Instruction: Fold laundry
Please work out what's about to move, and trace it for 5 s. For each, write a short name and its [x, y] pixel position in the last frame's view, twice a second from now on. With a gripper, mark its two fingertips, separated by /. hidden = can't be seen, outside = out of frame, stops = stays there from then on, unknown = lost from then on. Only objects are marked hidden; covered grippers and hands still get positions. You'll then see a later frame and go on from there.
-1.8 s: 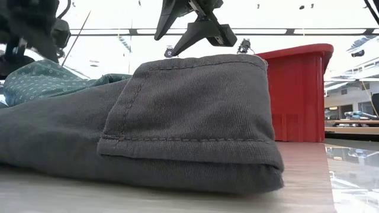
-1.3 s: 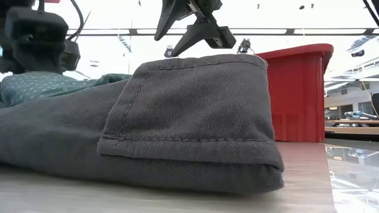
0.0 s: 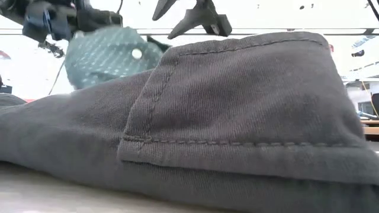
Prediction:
green dotted shirt: [115, 65] [99, 68] [107, 64] [127, 57] [185, 15] hidden hidden hidden hidden hidden hidden
folded gray trousers: [200, 130] [200, 130] [200, 130] [200, 130] [200, 130] [200, 130] [200, 130] [200, 130] [200, 130] [174, 129] [119, 108]
robot's left gripper: [129, 47]/[129, 45] [97, 41]/[96, 39] [117, 29]/[115, 28] [133, 32]/[127, 16] [125, 25]/[118, 1] [122, 59]/[122, 43] [105, 75]/[110, 60] [60, 91]/[66, 75] [52, 139]/[64, 108] [75, 167]/[80, 157] [75, 87]/[75, 87]
robot's right gripper: [157, 22]/[171, 39] [135, 16]/[147, 47] [111, 37]/[125, 69] [123, 36]/[128, 46] outside/[187, 4] [206, 45]/[209, 47] [197, 97]/[202, 102] [205, 44]/[217, 53] outside/[219, 10] outside outside/[202, 12]

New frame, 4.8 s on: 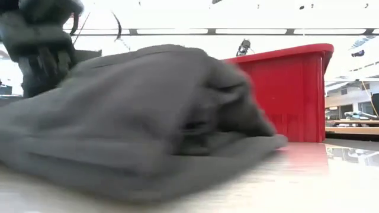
folded gray trousers: [130, 125] [102, 83] [153, 79] [162, 64] [180, 44] [197, 43] [213, 47] hidden hidden hidden hidden
robot's left gripper: [77, 135]/[77, 135] [101, 25]/[101, 25] [141, 39]/[140, 39] [159, 19]/[158, 19] [161, 9]/[163, 7] [180, 7]/[184, 4] [172, 12]/[178, 5] [154, 11]/[162, 2] [155, 32]/[163, 25] [167, 35]/[171, 25] [190, 34]/[186, 26]
robot's right gripper: outside/[214, 2] outside/[177, 11] outside/[150, 18] [155, 33]/[156, 38] [189, 22]/[190, 23] [199, 26]/[200, 27] [206, 37]/[207, 38] [228, 37]/[229, 39] [253, 93]/[256, 95] [255, 60]/[267, 65] [309, 30]/[318, 32]

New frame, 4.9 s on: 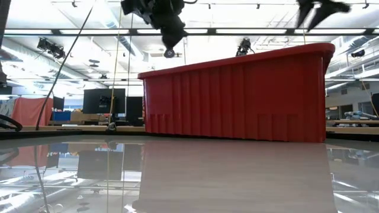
red plastic bin: [240, 96] [240, 96] [214, 99] [206, 99] [205, 99] [209, 97] [206, 99] [205, 102] stops
robot's left gripper: [186, 35]/[183, 27] [200, 50]/[198, 47] [208, 54]/[208, 54] [198, 38]/[198, 38] [205, 55]/[204, 55] [212, 74]/[212, 74] [186, 51]/[186, 51] [174, 47]/[174, 47] [158, 4]/[158, 4] [124, 11]/[124, 11] [105, 46]/[105, 46]
robot's right gripper: [294, 29]/[304, 33] [325, 55]/[326, 55] [309, 85]/[309, 85] [301, 80]/[301, 80] [279, 57]/[279, 57] [269, 49]/[269, 49] [250, 70]/[250, 70] [255, 76]/[255, 76] outside [241, 3]/[241, 3] [279, 19]/[279, 19]

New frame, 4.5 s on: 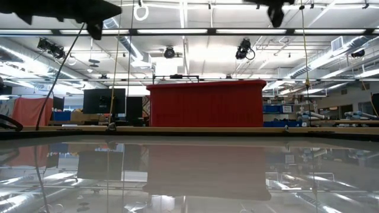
robot's left gripper: [124, 11]/[124, 11] [105, 46]/[105, 46] [96, 48]/[96, 48] [94, 46]/[94, 46] [97, 55]/[97, 55] [99, 57]/[99, 57] stops
robot's right gripper: [241, 3]/[241, 3] [279, 19]/[279, 19] [287, 45]/[287, 45] [288, 56]/[288, 56] stops

